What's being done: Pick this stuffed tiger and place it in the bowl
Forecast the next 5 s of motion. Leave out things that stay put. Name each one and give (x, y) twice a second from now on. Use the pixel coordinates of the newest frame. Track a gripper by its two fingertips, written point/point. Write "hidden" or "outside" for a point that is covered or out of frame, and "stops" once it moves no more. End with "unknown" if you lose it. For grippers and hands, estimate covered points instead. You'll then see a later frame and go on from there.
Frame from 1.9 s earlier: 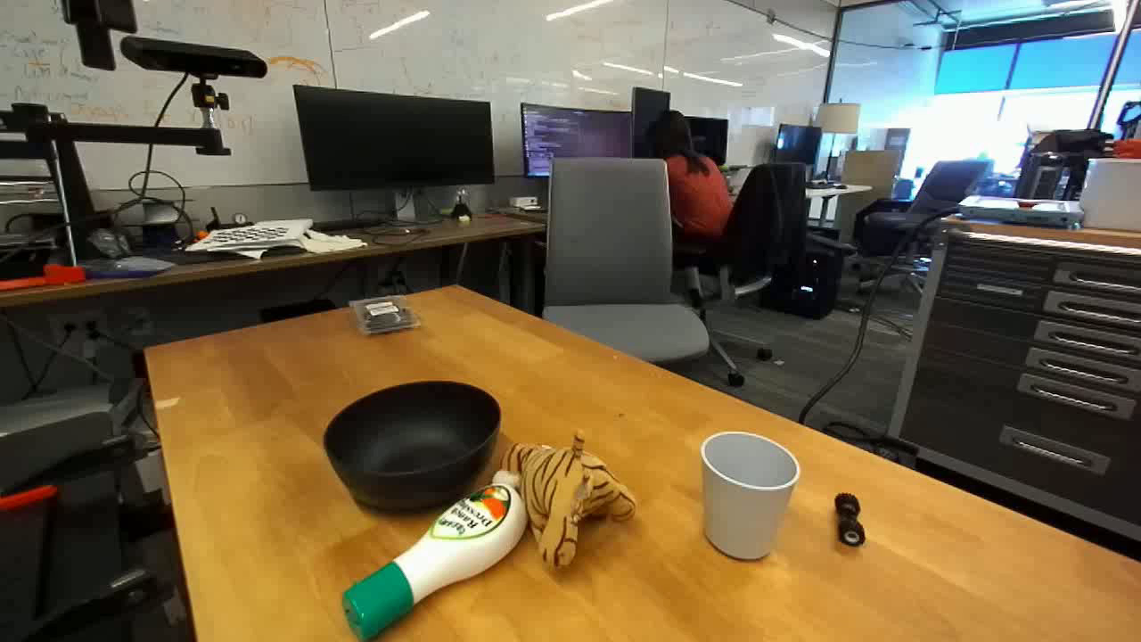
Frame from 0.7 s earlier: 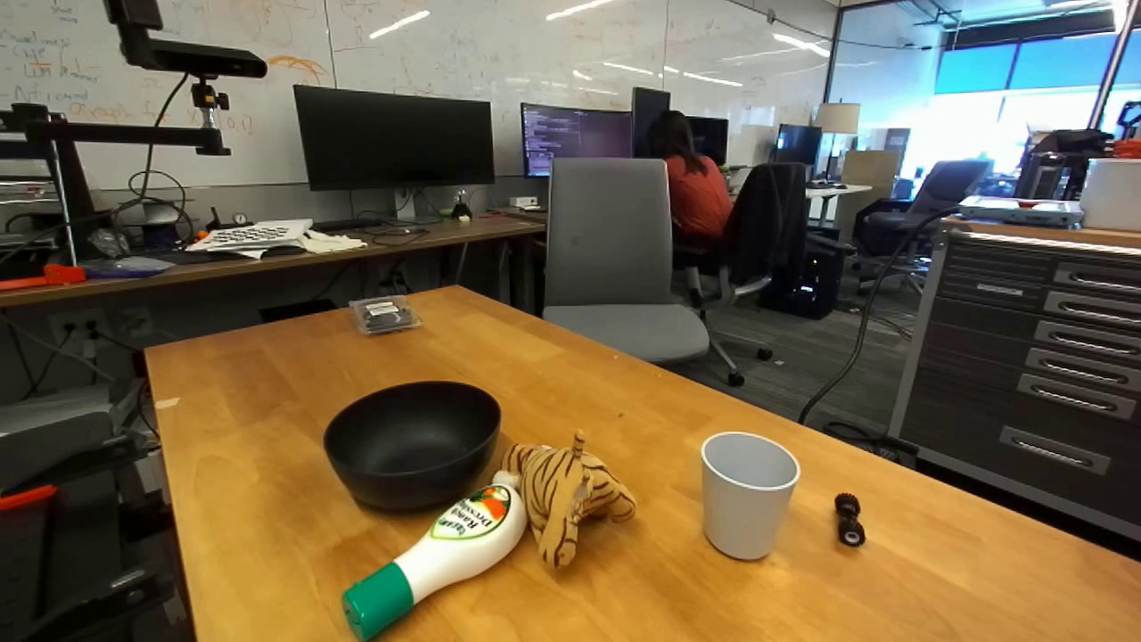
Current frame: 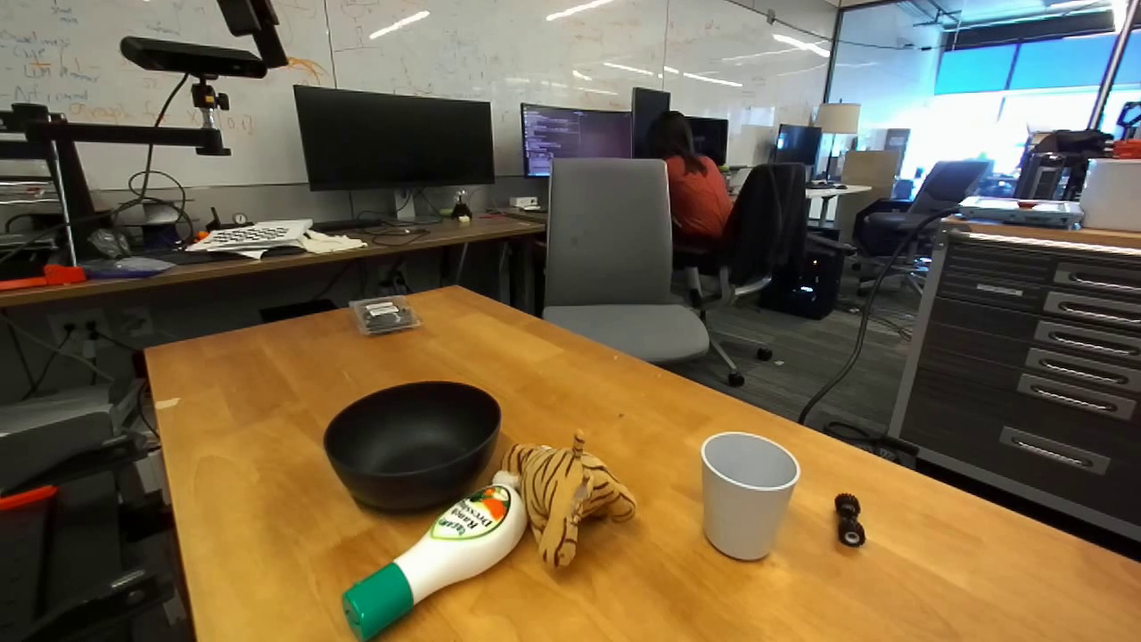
gripper: (251, 29)/(280, 62) (326, 74)/(371, 94) (374, 141)/(418, 145) (417, 169)/(456, 167) (454, 186)/(490, 186) (465, 187)/(499, 187) (464, 227)/(505, 222) (489, 306)/(540, 293) (520, 375)/(566, 358) (519, 428)/(562, 410) (507, 450)/(546, 432)

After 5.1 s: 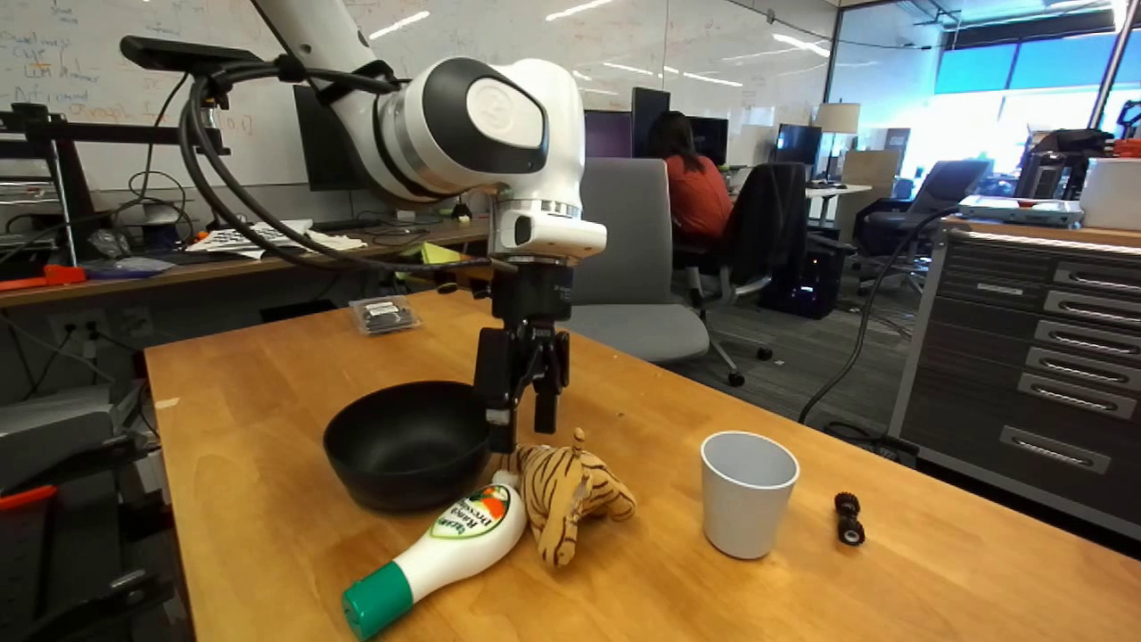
stuffed tiger: (565, 494) (565, 496) (566, 503) (570, 498) (585, 475) (598, 448) (589, 379) (549, 317) (484, 292) (438, 315) (407, 358)
gripper: (506, 452)/(544, 434) (500, 467)/(529, 452) (508, 472)/(516, 468) (512, 470)/(516, 468) (530, 438)/(532, 437) (554, 408)/(555, 407) (548, 346)/(550, 344) (521, 271)/(522, 270) (447, 248)/(449, 246) (405, 248)/(406, 246) (376, 309)/(377, 306)

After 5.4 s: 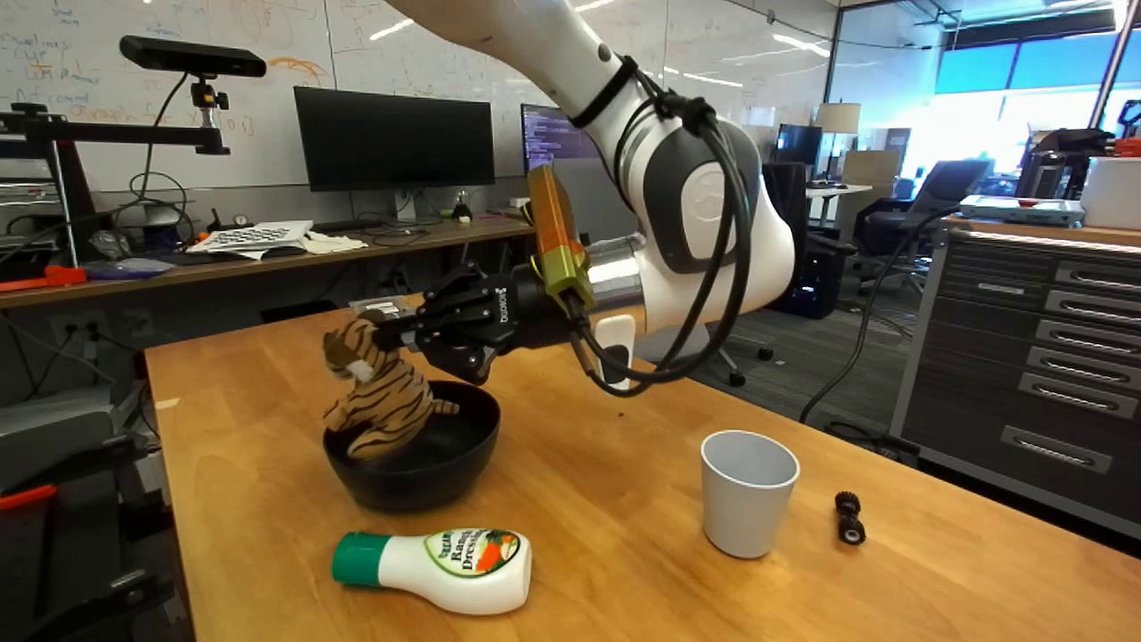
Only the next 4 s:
stuffed tiger: (382, 392) (392, 405) (403, 418) (414, 430) stops
gripper: (374, 344)/(374, 341) (403, 362)/(403, 359) (410, 389)/(410, 386) (412, 415)/(413, 408) (415, 432)/(422, 377) (437, 434)/(443, 355) (479, 400)/(474, 333) (526, 358)/(511, 309) (549, 356)/(529, 319)

